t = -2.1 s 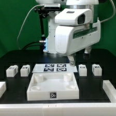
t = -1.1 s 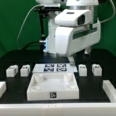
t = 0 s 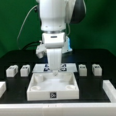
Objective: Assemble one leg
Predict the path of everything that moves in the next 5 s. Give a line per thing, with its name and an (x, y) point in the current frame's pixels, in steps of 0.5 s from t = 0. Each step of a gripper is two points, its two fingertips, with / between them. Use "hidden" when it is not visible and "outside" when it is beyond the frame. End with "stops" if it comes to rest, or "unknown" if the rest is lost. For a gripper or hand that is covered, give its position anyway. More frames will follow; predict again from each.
white square tabletop: (53, 86) (53, 86) (53, 86) (55, 87) (67, 90) (84, 93) stops
gripper: (55, 75)/(55, 68) (53, 81)/(53, 74) (53, 78)/(53, 76) (53, 78)/(53, 77) (65, 80)/(65, 80) (80, 85)/(79, 85) (80, 87)/(79, 84) (80, 89)/(78, 82) (81, 85)/(79, 77) (87, 69)/(94, 63) (92, 67)/(106, 64)

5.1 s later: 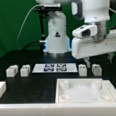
white table leg with markers: (97, 70) (97, 70) (97, 70) (97, 70) (97, 70) (99, 69) (99, 63) (99, 53) (98, 48) (103, 47) (105, 59)
gripper: (92, 67)/(107, 64) (93, 67)/(109, 65) (92, 69)/(107, 66) (92, 69)/(107, 68) (94, 70)/(106, 69) (97, 70)/(103, 70) (96, 64)/(103, 63) (96, 54)/(104, 53) (95, 40)/(104, 39) (98, 39)/(108, 38) (102, 51)/(112, 50)

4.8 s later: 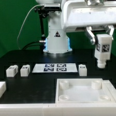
white table leg with markers: (103, 50) (109, 72) (105, 82) (105, 85) (104, 86) (103, 86) (103, 86) (103, 86) (103, 86) (105, 86) (106, 86)
gripper: (97, 42)/(107, 41) (103, 65)/(113, 64) (98, 75)/(108, 74) (99, 80)/(108, 79) (97, 81)/(110, 79) (93, 82)/(114, 79) (93, 77)/(114, 73) (94, 77)/(115, 72) (95, 82)/(115, 76) (99, 81)/(110, 79) (102, 80)/(113, 82)

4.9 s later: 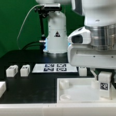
gripper: (101, 80)/(111, 81) (108, 80)/(115, 84) (103, 78)/outside (99, 81)/outside (100, 84)/outside (103, 83)/(115, 82) (100, 82)/(109, 85) (100, 82)/(108, 86) (96, 84)/outside (95, 87)/outside (100, 85)/(111, 84)

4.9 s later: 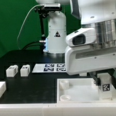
white table leg with markers: (105, 87) (105, 87) (106, 87) (107, 88) (107, 88) (106, 88) (107, 88) (107, 88) (106, 88) stops
gripper: (100, 85)/(112, 83) (98, 83)/(107, 86) (104, 81)/(107, 86) (99, 80)/outside (93, 84)/outside (99, 84)/(115, 84) (101, 82)/(108, 86) (106, 82)/(108, 87) (103, 81)/outside (97, 84)/outside (96, 86)/outside

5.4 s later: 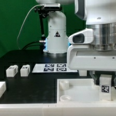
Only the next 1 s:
gripper: (100, 85)/(111, 85) (101, 84)/(108, 87) (105, 83)/(105, 87)

